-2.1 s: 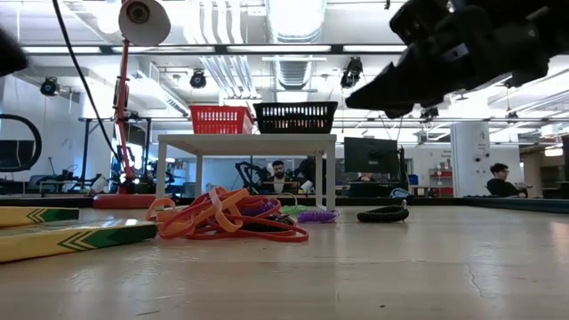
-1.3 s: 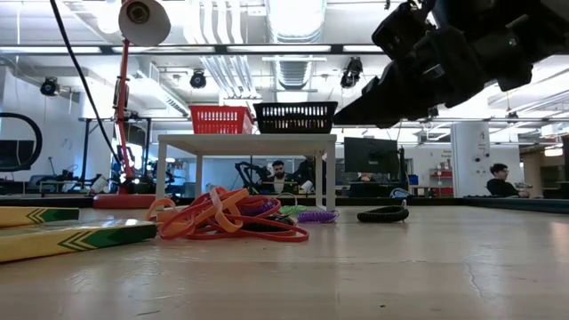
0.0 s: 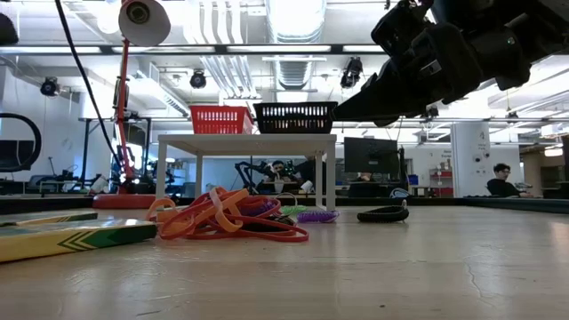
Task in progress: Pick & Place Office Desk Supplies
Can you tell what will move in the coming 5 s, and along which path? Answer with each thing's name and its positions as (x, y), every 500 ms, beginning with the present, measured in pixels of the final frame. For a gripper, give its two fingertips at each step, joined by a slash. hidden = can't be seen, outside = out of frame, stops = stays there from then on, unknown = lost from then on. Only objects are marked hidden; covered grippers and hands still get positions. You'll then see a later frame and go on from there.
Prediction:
yellow Crayola crayon box: (37, 220) (37, 220) (40, 220) (52, 215) (64, 189) (112, 140) (176, 92) (181, 85) (208, 57) (250, 28) (254, 29)
robot's left gripper: outside outside outside (9, 226)/(4, 231) (14, 200)/(13, 201) (105, 68)/(105, 68) (163, 47)/(163, 47) (166, 22)/(164, 11) (153, 20)/outside (203, 26)/outside (226, 30)/outside
robot's right gripper: (334, 115)/(332, 117) (334, 116)/(332, 118) (334, 116)/(332, 118) (334, 116)/(332, 118) (331, 109)/(329, 111) (292, 82)/(284, 88) (208, 83)/(202, 91) (200, 101)/(200, 102) (218, 68)/(218, 71) (263, 47)/(263, 50) (260, 40)/(260, 43)

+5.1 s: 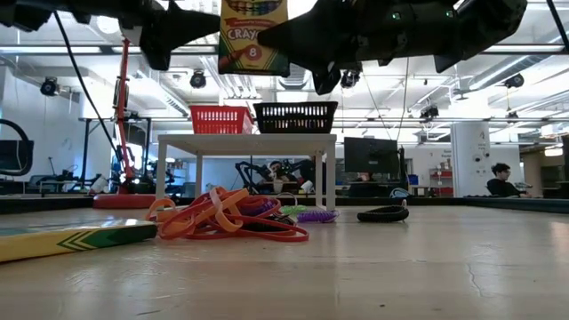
yellow Crayola crayon box: (254, 29) (253, 25) (247, 39) (242, 53) (234, 89) (230, 107) (227, 114) (225, 120) hidden hidden hidden
robot's left gripper: (230, 22)/outside (256, 15)/outside (255, 3)/outside (242, 33)/(244, 32) (234, 99)/(235, 97) (231, 108)/(233, 105) (222, 117)/(228, 111) (221, 109)/(229, 101) (189, 99)/(196, 96) (176, 107)/(182, 106) (201, 121)/(205, 120)
robot's right gripper: (260, 40)/(260, 43) (260, 36)/(260, 39) (276, 56)/(275, 67) (323, 63)/(320, 72) (325, 76)/(323, 84) (323, 72)/(321, 80) stops

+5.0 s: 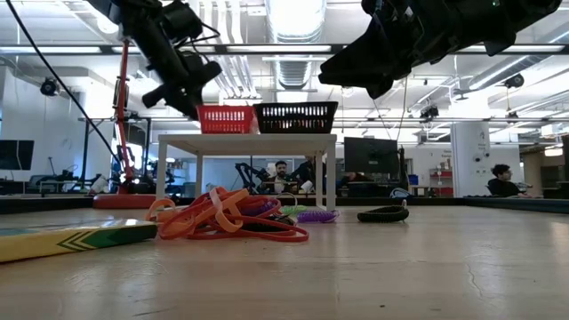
black spiral wrist coil: (383, 214) (383, 214) (383, 214) (383, 214) (377, 205) (337, 131) (288, 43) hidden hidden hidden hidden
robot's left gripper: (201, 121)/(205, 120) (185, 110)/(189, 109) (176, 98)/(180, 96) (191, 93)/(193, 85) (190, 132)/(193, 125) (192, 133)/(195, 127) (194, 131)/(197, 125) (194, 130)/(197, 124) (194, 130)/(197, 124) (194, 129)/(197, 123) (203, 120)/(206, 115)
robot's right gripper: (322, 71)/(320, 79) (332, 91)/(329, 98) (375, 156)/(370, 160) (393, 183)/(385, 185) (385, 221)/(382, 219) (330, 102)/(329, 104) (295, 73)/(296, 73) (303, 123)/(304, 124) (302, 120)/(307, 124) (304, 68)/(308, 76) (330, 73)/(331, 80)

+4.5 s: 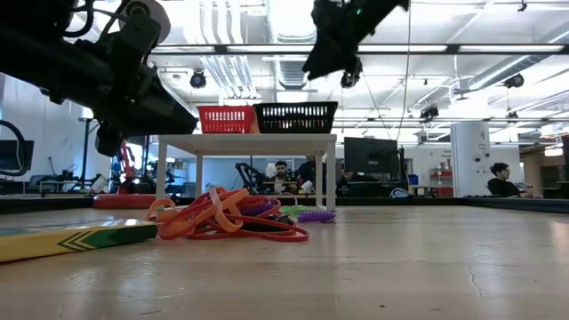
teal rubber band: hidden hidden hidden hidden hidden hidden hidden (244, 154) (244, 147) (249, 131) (263, 103)
robot's left gripper: (194, 129)/(197, 123) (203, 120)/(206, 115) (211, 121)/(214, 117) (196, 162)/(195, 161) (206, 173)/(195, 173) (226, 209)/(214, 215) (232, 192)/(231, 193) (242, 139)/(242, 139) (245, 135)/(245, 134) (245, 135)/(245, 134) (243, 146)/(237, 141)
robot's right gripper: (304, 68)/(308, 76) (330, 73)/(331, 80) (344, 133)/(344, 137) (301, 160)/(305, 165) (276, 123)/(281, 132) (278, 120)/(283, 129) (279, 124)/(283, 131) (275, 112)/(276, 121) (267, 125)/(266, 127) (259, 139)/(259, 139) (281, 132)/(281, 132)

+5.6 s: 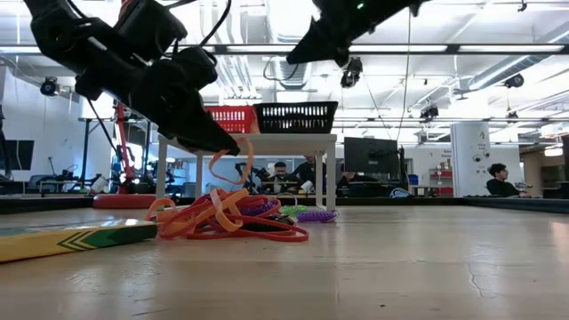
purple spiral wrist coil: (317, 216) (317, 216) (317, 216) (317, 216) (317, 216) (317, 216) (317, 216) (327, 216) (341, 165) (322, 89) hidden
robot's left gripper: (239, 154)/(235, 148) (237, 154)/(235, 150) (237, 154)/(234, 151) (237, 154)/(236, 149) (238, 153)/(236, 149) (232, 161)/(231, 157) (211, 185)/(210, 181) (212, 183)/(211, 179) (213, 183)/(212, 180) (216, 181)/(215, 177) (229, 165)/(231, 161)
robot's right gripper: (288, 62)/(288, 62) (290, 101)/(290, 101) (296, 97)/(300, 100) (331, 58)/(331, 63) (353, 113)/(352, 117) (327, 155)/(326, 161) (309, 202)/(311, 202) (317, 217)/(318, 217) (336, 166)/(336, 166) (318, 51)/(318, 52) (292, 88)/(292, 88)

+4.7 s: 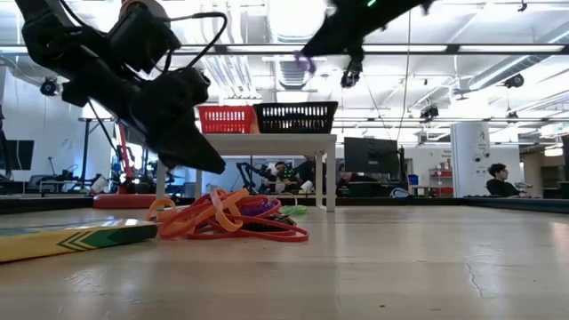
robot's left gripper: (223, 172)/(224, 168) (229, 165)/(231, 161) (229, 165)/(231, 161) (229, 165)/(231, 161) (224, 167)/(221, 162) (219, 170)/(210, 165) (232, 200)/(224, 202) (226, 205)/(219, 207) (225, 208)/(213, 213) (220, 209)/(220, 210) (242, 85)/(242, 84)
robot's right gripper: (302, 55)/(302, 56) (293, 107)/(293, 107) (308, 120)/(309, 120) (307, 94)/(312, 95) (314, 86)/(316, 91) (309, 117)/(311, 122) (310, 122)/(312, 126) stops

